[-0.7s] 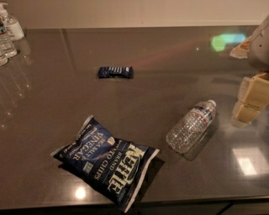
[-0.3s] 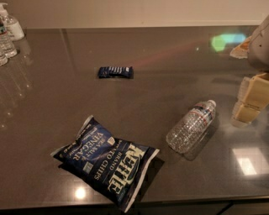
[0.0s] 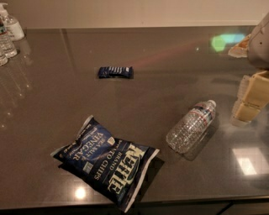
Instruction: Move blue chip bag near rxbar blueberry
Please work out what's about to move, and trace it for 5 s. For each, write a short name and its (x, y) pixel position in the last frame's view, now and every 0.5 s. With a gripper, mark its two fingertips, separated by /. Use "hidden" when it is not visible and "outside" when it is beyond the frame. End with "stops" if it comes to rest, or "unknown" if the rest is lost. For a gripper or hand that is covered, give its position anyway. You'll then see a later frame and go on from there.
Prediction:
robot gripper: (236, 124)/(229, 54) (220, 130)/(210, 58) (198, 141)/(185, 68) (175, 154)/(161, 80) (157, 165)/(142, 91) (144, 174)/(131, 99) (134, 180)/(123, 106) (127, 189)/(117, 114) (122, 195)/(114, 120) (119, 195)/(113, 130) (115, 182)/(113, 149)

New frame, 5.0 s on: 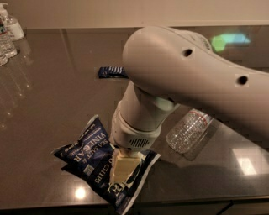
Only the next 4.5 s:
blue Kettle chip bag: (109, 163) (113, 147) (117, 131) (127, 102) (138, 73) (140, 61) (141, 58) (142, 64) (142, 68) (143, 70)
robot gripper: (115, 182)/(113, 149) (120, 161)/(119, 138) (125, 141)/(124, 126) (135, 111)/(134, 98) (145, 81)/(145, 71) (146, 68)/(146, 60) (145, 66)/(145, 58) (145, 70)/(145, 62) (142, 77)/(144, 59) (140, 82)/(142, 55)

